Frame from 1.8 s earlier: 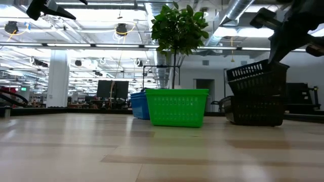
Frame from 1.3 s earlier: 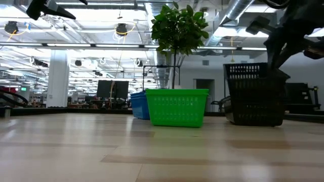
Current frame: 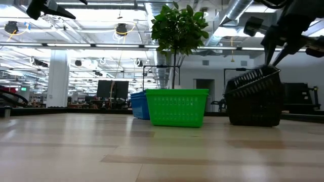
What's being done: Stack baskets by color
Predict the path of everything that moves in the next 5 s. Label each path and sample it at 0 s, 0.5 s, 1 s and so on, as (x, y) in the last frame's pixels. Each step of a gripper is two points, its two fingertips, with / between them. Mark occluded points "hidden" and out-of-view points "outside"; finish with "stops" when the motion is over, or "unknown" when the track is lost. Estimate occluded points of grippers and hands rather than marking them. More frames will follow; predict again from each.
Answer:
black plastic basket: (255, 89) (255, 91) (255, 92) (255, 92) (257, 93) (260, 94) (263, 96) (265, 104) stops
stack of black plastic baskets: (254, 110) (254, 110) (254, 110) (254, 110) (256, 110) (260, 111) (264, 112) stops
robot's left gripper: (76, 18)/(87, 5) (76, 18)/(87, 5) (76, 19)/(87, 5) (75, 21)/(86, 8) (75, 23)/(86, 11) (71, 22)/(82, 12) (68, 22)/(80, 12) (70, 23)/(81, 13) (64, 31)/(67, 14) outside outside
robot's right gripper: (270, 68)/(264, 66) (270, 63)/(250, 57) (266, 52)/(266, 57) (279, 59)/(292, 62) (261, 71)/(277, 73) (263, 85)/(274, 85) (267, 85)/(270, 85) (258, 81)/(270, 82) (234, 66)/(247, 72) (232, 68)/(243, 74) (233, 69)/(242, 73)

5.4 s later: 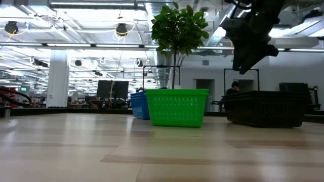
green plastic basket: hidden hidden (83, 98) (87, 102) (90, 107) (91, 108) stops
robot's left gripper: outside outside (73, 123)/(73, 123) (90, 94)/(90, 93) (76, 52)/(77, 35) (79, 32)/(82, 15) (74, 36)/(77, 22) (70, 22)/(72, 9) (65, 26)/(68, 14) (63, 29)/(66, 17) (64, 29)/(66, 17)
robot's right gripper: (232, 70)/(239, 73) (232, 71)/(239, 74) (233, 71)/(238, 74) (226, 70)/(231, 73) (185, 53)/(189, 60) (136, 61)/(139, 68) (103, 62)/(106, 69) (96, 69)/(99, 77) (96, 83)/(100, 90) (104, 94)/(107, 98) (108, 96)/(112, 100)

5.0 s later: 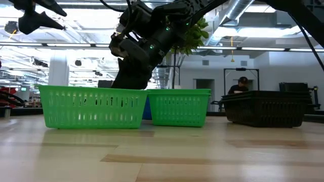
green plastic basket: (93, 108) (94, 108) (83, 108) (129, 55) (160, 31) (168, 52) (176, 73) (180, 97) (178, 102) stops
robot's left gripper: (64, 29)/(66, 17) (64, 28)/(67, 18) (64, 28)/(66, 17) (65, 10)/outside outside outside outside outside outside (65, 2)/outside outside
robot's right gripper: (108, 96)/(112, 100) (109, 98)/(114, 101) (115, 104)/(115, 105) (119, 40)/(119, 40) (189, 45)/(190, 45) (197, 72)/(198, 72) (199, 73)/(202, 74) (201, 88)/(207, 89) (189, 49)/(209, 55) outside outside

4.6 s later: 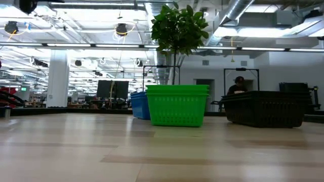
robot's left gripper: (65, 2)/outside outside (77, 5)/outside (86, 43)/(81, 29) (85, 46)/(81, 33) (81, 41)/(73, 28) (80, 42)/(72, 29) (80, 42)/(72, 29) (80, 42)/(72, 29) (80, 38)/(71, 24) (80, 39)/(71, 25)
robot's right gripper: outside outside outside/(261, 11) (270, 17)/(258, 32) (263, 34)/(255, 46) stops

